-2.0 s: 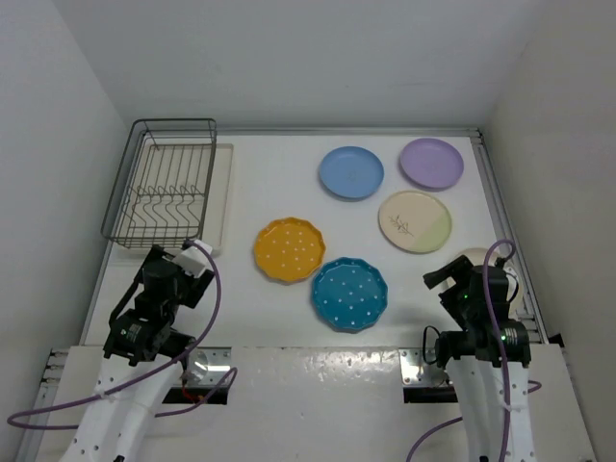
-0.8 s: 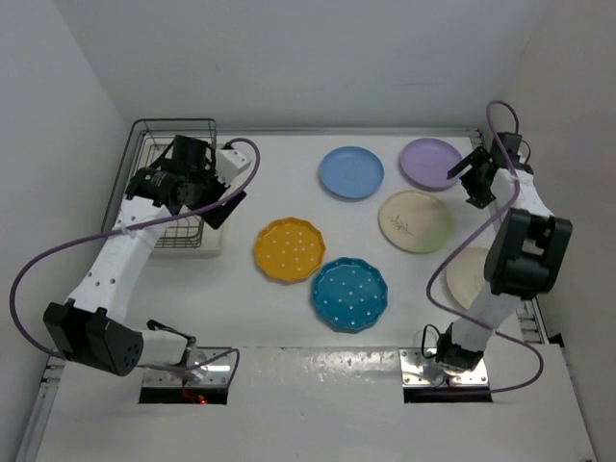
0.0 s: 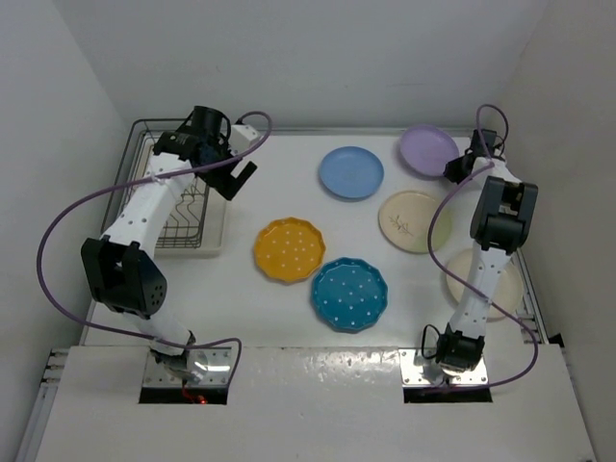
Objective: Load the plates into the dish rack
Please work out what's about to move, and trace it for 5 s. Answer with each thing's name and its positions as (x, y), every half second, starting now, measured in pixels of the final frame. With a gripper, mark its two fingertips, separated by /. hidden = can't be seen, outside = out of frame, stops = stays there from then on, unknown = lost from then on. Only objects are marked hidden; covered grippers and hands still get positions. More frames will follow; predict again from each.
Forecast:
purple plate: (429, 151) (414, 146) (317, 189) (285, 222) (273, 226) (246, 204) (153, 160) hidden (114, 185) (126, 194) (129, 194)
robot's left gripper: (210, 172)/(235, 194) (211, 177)/(237, 198) (240, 176)/(260, 195) (239, 208)/(258, 222) (239, 211)/(243, 213) (218, 187)/(218, 187) (112, 143)/(112, 143) (90, 169)/(90, 169) (86, 172)/(86, 172) (102, 188)/(102, 188) (101, 186)/(122, 193)
robot's right gripper: (448, 176)/(448, 176) (448, 160)/(448, 161) (354, 183)/(355, 183) (322, 214)/(322, 214) (308, 215)/(309, 215) (292, 210)/(319, 207) (308, 202)/(336, 202) (310, 196)/(339, 197) (311, 198)/(340, 198) (322, 194)/(352, 197) (359, 181)/(388, 192)

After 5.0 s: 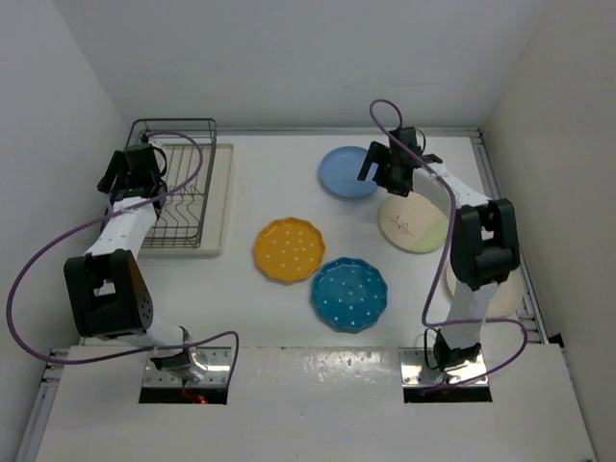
light blue plate: (351, 173) (351, 173) (327, 173) (264, 197) (265, 208) (221, 186) (157, 162) (132, 177) (132, 178) (133, 179) (136, 185)
robot's left gripper: (100, 185)/(124, 194) (87, 158)/(124, 172) (160, 154)/(192, 170) (222, 168)/(245, 185) (228, 192)/(238, 198) (204, 174)/(204, 174) (123, 168)/(123, 168) (115, 163)/(115, 163) (111, 167)/(111, 167) (110, 165)/(110, 165) (117, 172)/(117, 172)
robot's right gripper: (361, 178)/(389, 190) (369, 177)/(384, 187) (365, 176)/(365, 176) (296, 184)/(297, 184) (300, 194)/(301, 193) (287, 200)/(316, 193) (293, 190)/(322, 184) stops

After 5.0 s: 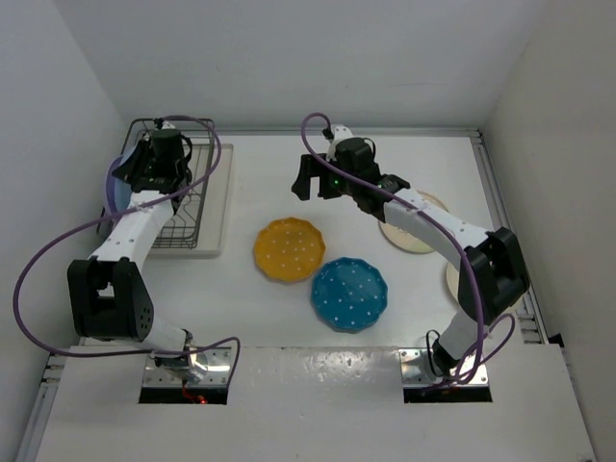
plain cream plate: (484, 283) (484, 283) (484, 283) (484, 283) (484, 283) (484, 279) (487, 251) (373, 183) (264, 224) (251, 208) (176, 154)
robot's left gripper: (117, 174)/(117, 174) (119, 188)/(132, 195) (103, 155)/(135, 167) (153, 145)/(188, 163) (160, 148)/(195, 165) (166, 150)/(201, 168) (175, 151)/(208, 169) (211, 161)/(237, 180) (236, 195)/(251, 209) (230, 191)/(231, 191) (144, 146)/(146, 147)
robot's right gripper: (294, 187)/(324, 182) (300, 187)/(331, 184) (414, 189)/(443, 207) (456, 237)/(479, 262) (514, 289)/(521, 323) (497, 303)/(500, 314) (506, 283)/(506, 284) (389, 183)/(390, 183) (294, 199)/(295, 198) (284, 198)/(305, 187) (302, 189)/(331, 180)

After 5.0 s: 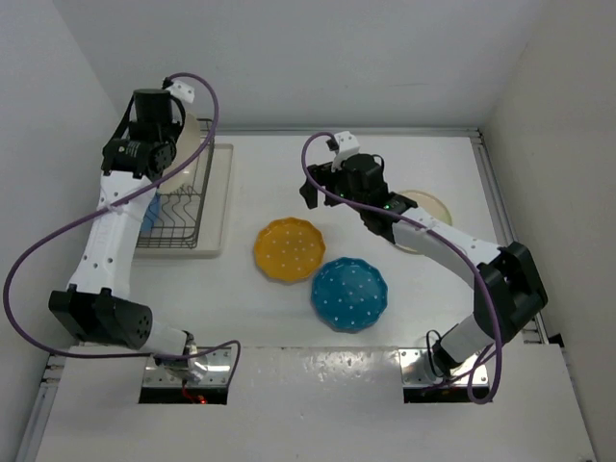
plain cream plate: (176, 154) hidden (138, 173) hidden hidden hidden hidden hidden (148, 193) stops
robot's left gripper: (148, 144)/(150, 144) (128, 165)/(130, 166) (119, 166)/(121, 166) (124, 175)/(126, 176) (133, 160)/(135, 161) (128, 166)/(130, 166) (131, 174)/(133, 174) (132, 186)/(139, 188) (111, 175)/(144, 186) (237, 179)/(257, 202) (259, 235)/(276, 248)
robot's right gripper: (302, 189)/(330, 180) (298, 189)/(327, 180) (297, 190)/(325, 181) (297, 191)/(326, 181) (297, 191)/(326, 181) (298, 190)/(327, 181) (300, 191)/(328, 182) (300, 191)/(329, 182) (316, 194)/(347, 187) (378, 202)/(410, 210) (399, 223)/(430, 238)

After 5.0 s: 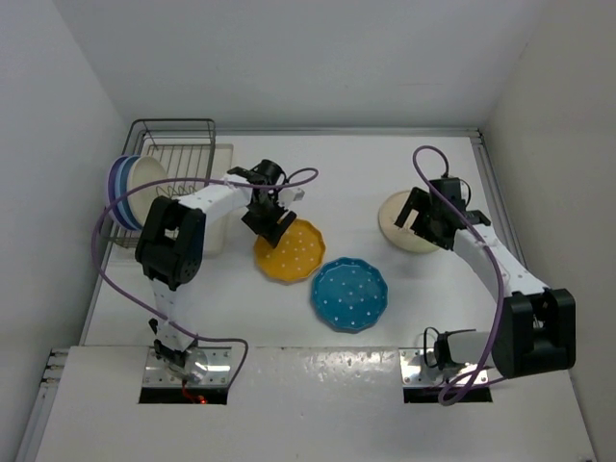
yellow dotted plate: (289, 249) (284, 239) (273, 221) (232, 159) (170, 157) (156, 172) (150, 170) (148, 172) (154, 187) (160, 196) (157, 195)
robot's left gripper: (260, 235)/(275, 247) (263, 240)/(263, 240) (256, 195)/(256, 195) (209, 136)/(209, 136) (136, 130)/(136, 130) (130, 150)/(130, 150) (131, 151)/(131, 151) (131, 154)/(131, 154) (136, 170)/(136, 170) (149, 181)/(149, 181) (142, 176)/(157, 185)
robot's right gripper: (399, 223)/(430, 238) (401, 219)/(432, 235) (400, 216)/(430, 231) (396, 210)/(425, 225) (395, 213)/(423, 229) (394, 211)/(422, 227) (394, 215)/(422, 231) stops

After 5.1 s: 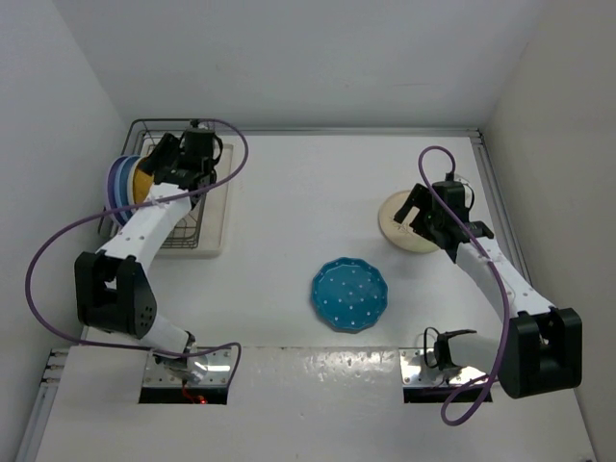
teal dotted plate: (349, 295) (349, 295) (350, 295) (349, 303) (322, 273) (272, 217) (212, 181) (155, 161) (160, 182) (163, 187) (166, 192)
robot's left gripper: (142, 165)/(159, 176) (254, 170)/(275, 194) (317, 261)/(326, 283) (330, 277)/(332, 281) (314, 260)/(314, 260) (249, 197)/(249, 197) (203, 133)/(203, 133) (126, 138)/(126, 138) (139, 161)/(139, 161) (151, 169)/(151, 169) (148, 176)/(159, 184)
robot's right gripper: (397, 215)/(426, 231) (397, 218)/(427, 234) (405, 227)/(435, 243) (413, 242)/(444, 259) (412, 241)/(443, 257) (387, 209)/(417, 223) (359, 199)/(389, 209) (359, 203)/(389, 213) (361, 202)/(392, 212) (363, 203)/(393, 213) (373, 203)/(403, 215)

